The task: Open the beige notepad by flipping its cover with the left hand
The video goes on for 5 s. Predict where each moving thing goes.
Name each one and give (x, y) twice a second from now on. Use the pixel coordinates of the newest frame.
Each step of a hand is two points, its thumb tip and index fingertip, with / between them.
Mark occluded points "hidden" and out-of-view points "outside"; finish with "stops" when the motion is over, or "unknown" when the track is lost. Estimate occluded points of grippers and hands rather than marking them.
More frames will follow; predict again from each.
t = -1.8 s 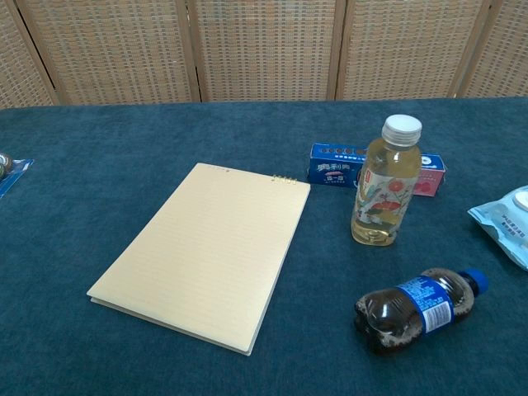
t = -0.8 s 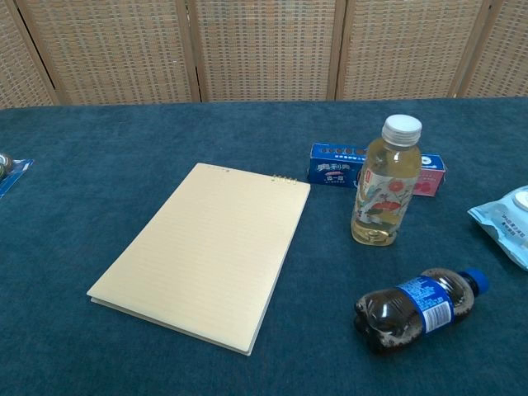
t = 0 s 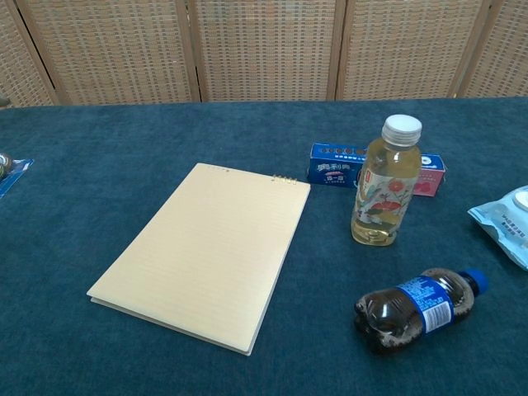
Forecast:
silver and black robot hand: (0, 223)/(8, 101) (49, 265)/(96, 144) (87, 296)/(147, 181) (124, 310)/(186, 202) (146, 316)/(206, 221) (158, 320)/(217, 239) (157, 324)/(215, 248) (162, 323)/(216, 251) (164, 323)/(218, 253) (166, 324)/(219, 255) (168, 318)/(219, 252)

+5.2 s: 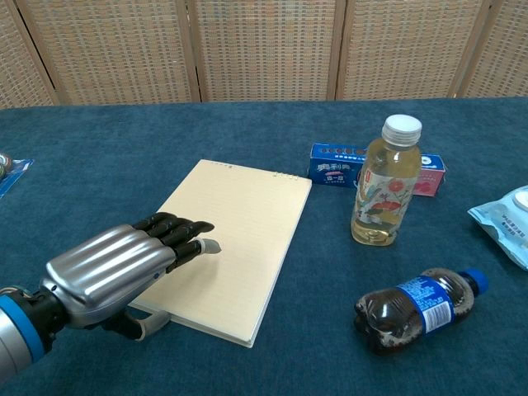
beige notepad: (214, 246) (218, 239) (222, 230) (226, 223) (228, 219) (229, 216) (229, 216) (228, 216) (226, 217) (224, 218) (214, 228)
silver and black robot hand: (169, 314)/(219, 250) (172, 302)/(220, 245) (175, 284)/(219, 238) (177, 272)/(218, 233) (178, 256)/(217, 224) (179, 243)/(216, 214) (178, 239)/(213, 211) (179, 230)/(210, 207) (179, 207)/(200, 205) (175, 197)/(196, 193) (171, 200)/(196, 200)

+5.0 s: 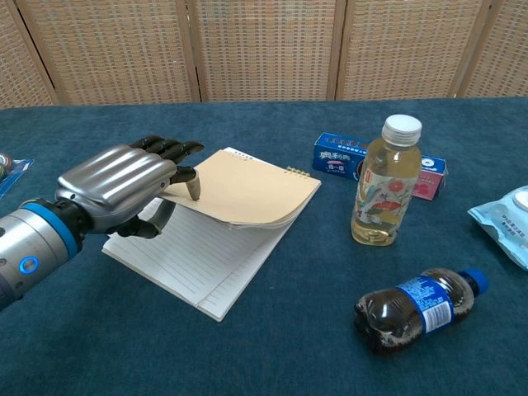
beige notepad: (214, 228) (193, 246) (173, 262) (151, 278) (122, 299) (91, 322) (74, 331) (74, 309) (88, 277) (113, 265) (131, 252)
silver and black robot hand: (171, 200)/(196, 200) (140, 224)/(170, 220) (106, 244)/(145, 234) (68, 266)/(118, 248) (16, 294)/(86, 265) (0, 326)/(27, 295) (0, 323)/(8, 291) (0, 235)/(28, 212) (45, 128)/(94, 121) (106, 90)/(140, 84) (156, 77)/(179, 71)

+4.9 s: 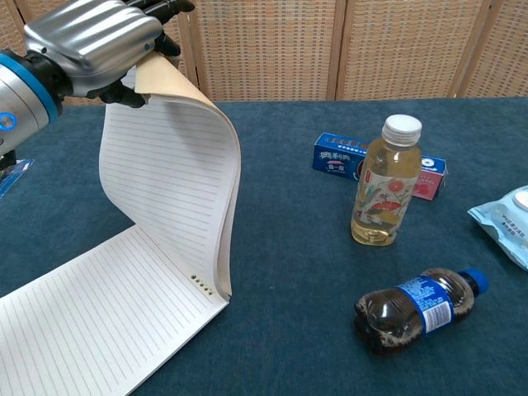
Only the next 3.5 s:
beige notepad: (128, 254) (143, 245) (160, 239) (173, 243) (176, 251) stops
silver and black robot hand: (150, 78)/(173, 73) (182, 71)/(200, 65) (198, 71)/(217, 54) (193, 83)/(217, 45) (188, 95)/(214, 49) (175, 104)/(204, 52) (118, 160)/(153, 66) (27, 228)/(60, 111)

